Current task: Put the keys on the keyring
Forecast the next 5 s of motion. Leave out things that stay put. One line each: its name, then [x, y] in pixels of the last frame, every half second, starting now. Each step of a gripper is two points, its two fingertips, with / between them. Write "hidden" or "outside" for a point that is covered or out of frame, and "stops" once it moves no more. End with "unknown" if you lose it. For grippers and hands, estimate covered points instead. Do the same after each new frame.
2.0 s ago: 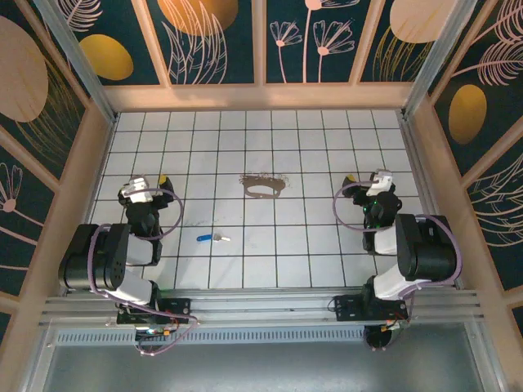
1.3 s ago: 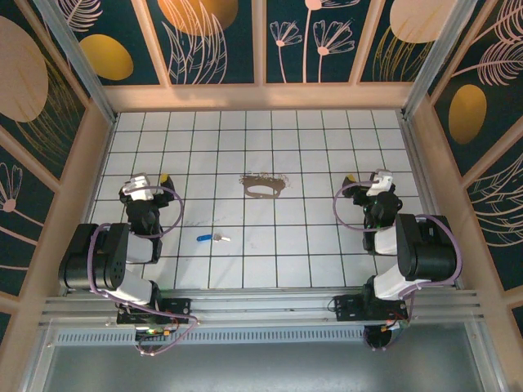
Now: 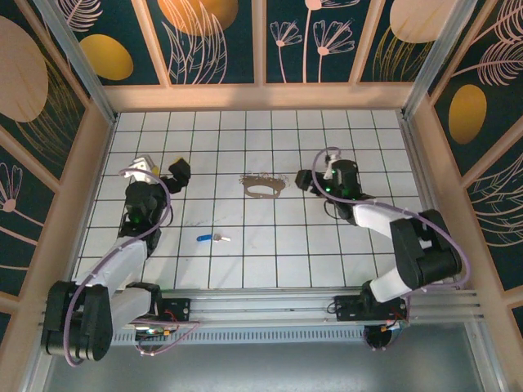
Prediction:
metal keyring plate with small rings: [263, 186] [263, 186] [263, 186] [259, 190] [254, 194] stops
robot's left gripper: [157, 167]/[181, 158] [179, 172]/[203, 164] [171, 171]/[196, 161] [168, 170]/[193, 159] [180, 168]/[203, 160] [198, 182]/[217, 176] [218, 193]/[238, 188] [220, 191]/[241, 186] stops
robot's right gripper: [300, 175]/[318, 181] [257, 184]/[274, 185] [251, 190]/[268, 190] [247, 192]/[264, 191] [235, 197]/[252, 194] [280, 202]/[296, 203] [274, 204]/[288, 204] [269, 203]/[282, 203] [265, 207]/[277, 206] [266, 202]/[278, 202] [267, 207]/[280, 204]

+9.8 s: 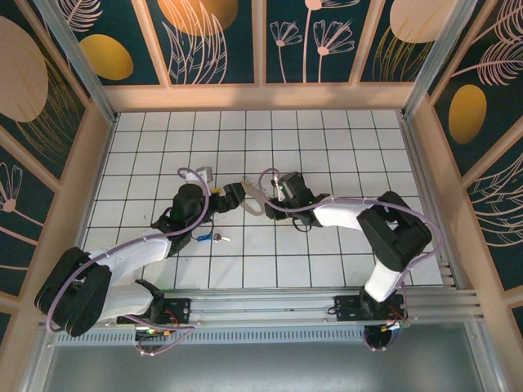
metal keyring plate with small rings: [253, 198] [254, 198] [254, 198] [254, 198] [254, 198] [254, 198] [256, 193] [262, 189] [268, 187] [275, 185] [277, 181]
robot's left gripper: [221, 190]/[242, 185] [222, 189]/[243, 185] [222, 189]/[243, 185] [221, 191]/[242, 186] [221, 191]/[242, 187] [221, 191]/[242, 186] [220, 185]/[241, 180] [224, 168]/[247, 166] [236, 165]/[256, 165] [245, 159]/[262, 161] [259, 150]/[270, 153]
robot's right gripper: [269, 207]/[277, 206] [267, 209]/[276, 208] [268, 212]/[277, 212] [269, 209]/[276, 209] [272, 207]/[277, 207] [275, 207]/[276, 207] [275, 199]/[275, 199] [276, 165]/[276, 165] [287, 163]/[287, 163] [283, 161]/[283, 161] [283, 159]/[283, 159]

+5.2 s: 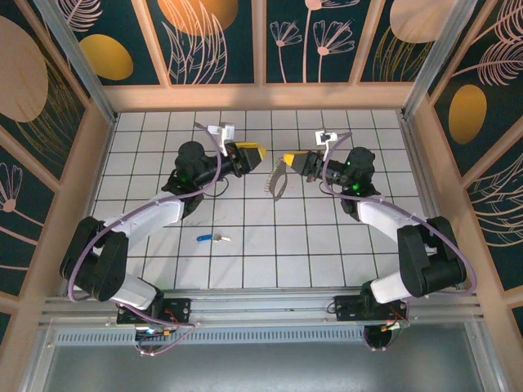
robot's left gripper: [258, 146]/[265, 149] [263, 150]/[268, 154] [266, 154]/[269, 156] [272, 155]/[274, 157] [275, 154]/[278, 156] [278, 156]/[279, 157] stops

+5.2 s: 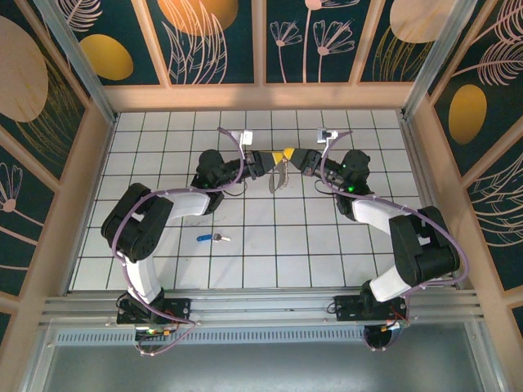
metal keyring plate with small rings: [279, 175] [279, 179] [275, 174] [272, 171] [281, 170] [286, 170] [286, 176] [286, 174] [287, 164] [288, 153] [288, 145]
robot's left gripper: [281, 155]/[282, 156] [283, 154]/[283, 154] [281, 148]/[281, 149] [270, 149]/[270, 149] [279, 151]/[279, 151] [286, 155]/[286, 155] [286, 155]/[286, 155] [286, 155]/[286, 155] [285, 150]/[286, 153] [269, 132]/[270, 134] [272, 132]/[273, 132]
robot's right gripper: [286, 150]/[286, 150] [288, 149]/[289, 149] [311, 145]/[314, 145] [309, 152]/[313, 152] [303, 151]/[306, 149] [298, 156]/[300, 152] [293, 156]/[295, 153] [289, 156]/[291, 154] [290, 152]/[290, 152] [294, 137]/[294, 137] [294, 121]/[294, 121]

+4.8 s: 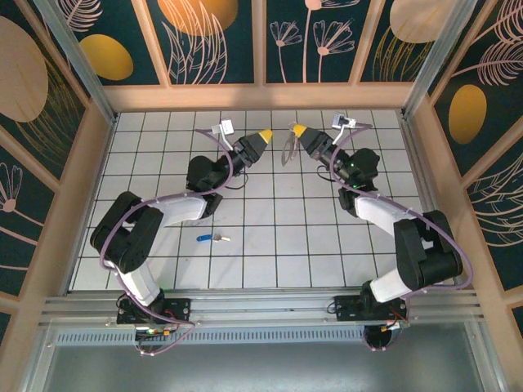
metal keyring plate with small rings: [289, 146] [285, 142] [279, 148] [275, 150] [277, 150] [281, 152] [284, 154] [291, 156] [296, 160] [297, 167] [294, 165]
robot's left gripper: [270, 131]/[271, 132] [272, 126]/[273, 126] [272, 123]/[273, 123] [274, 124]/[275, 124] [275, 124]/[275, 124] [276, 125]/[276, 125] [283, 127]/[283, 127] [295, 130]/[295, 130] [299, 137]/[299, 137] stops
robot's right gripper: [297, 126]/[297, 126] [289, 121]/[289, 121] [285, 124]/[285, 124] [282, 126]/[282, 126] [281, 127]/[281, 127] [288, 123]/[290, 125] [305, 117]/[315, 121] [313, 130]/[322, 139] [313, 138]/[315, 140] [305, 141]/[306, 142] [303, 141]/[303, 141]

